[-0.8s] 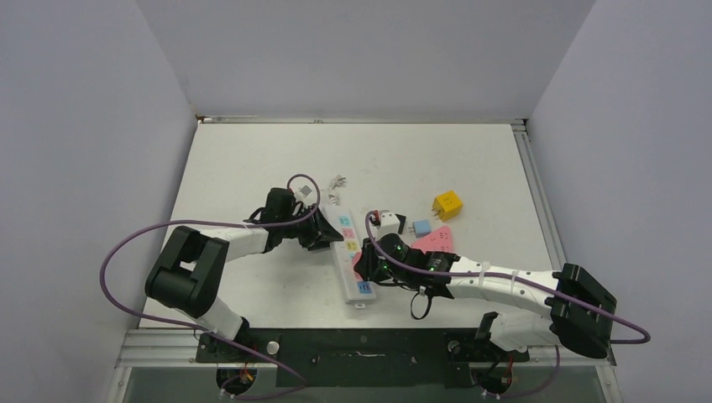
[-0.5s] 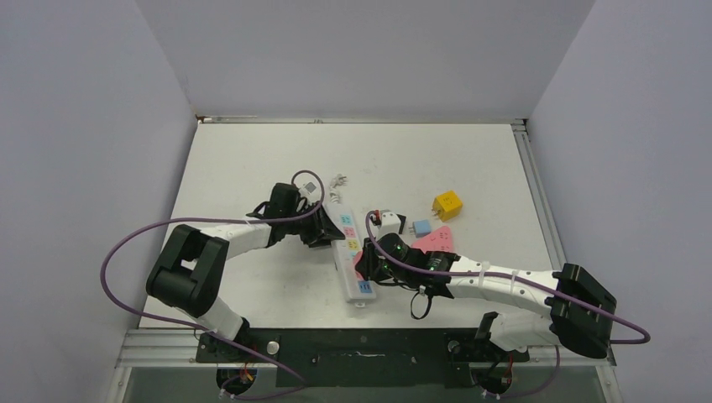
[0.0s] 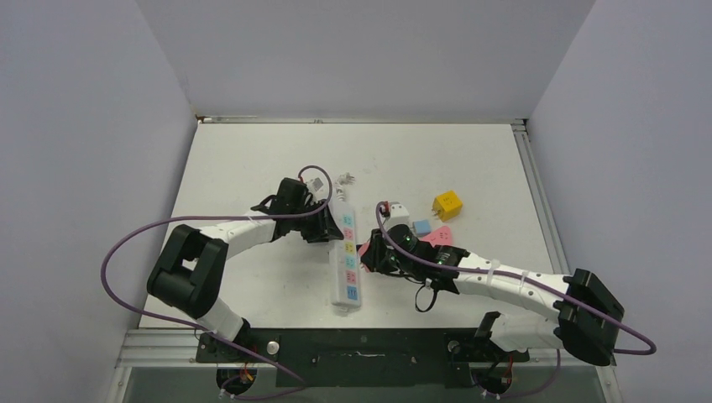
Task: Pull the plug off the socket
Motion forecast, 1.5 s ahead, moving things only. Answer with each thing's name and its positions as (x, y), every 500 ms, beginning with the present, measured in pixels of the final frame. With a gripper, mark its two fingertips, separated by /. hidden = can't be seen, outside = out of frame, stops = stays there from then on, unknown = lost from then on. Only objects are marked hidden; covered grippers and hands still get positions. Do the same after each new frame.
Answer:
small pink plug: (370, 254) (379, 248) (380, 257) (381, 266)
robot's left gripper: (336, 239)/(342, 237) (335, 238)/(341, 236) (310, 225)/(334, 220) (251, 194)/(277, 183)
robot's right gripper: (363, 259)/(366, 258) (371, 253)/(376, 252) (374, 258)/(400, 255) (417, 207)/(446, 209)

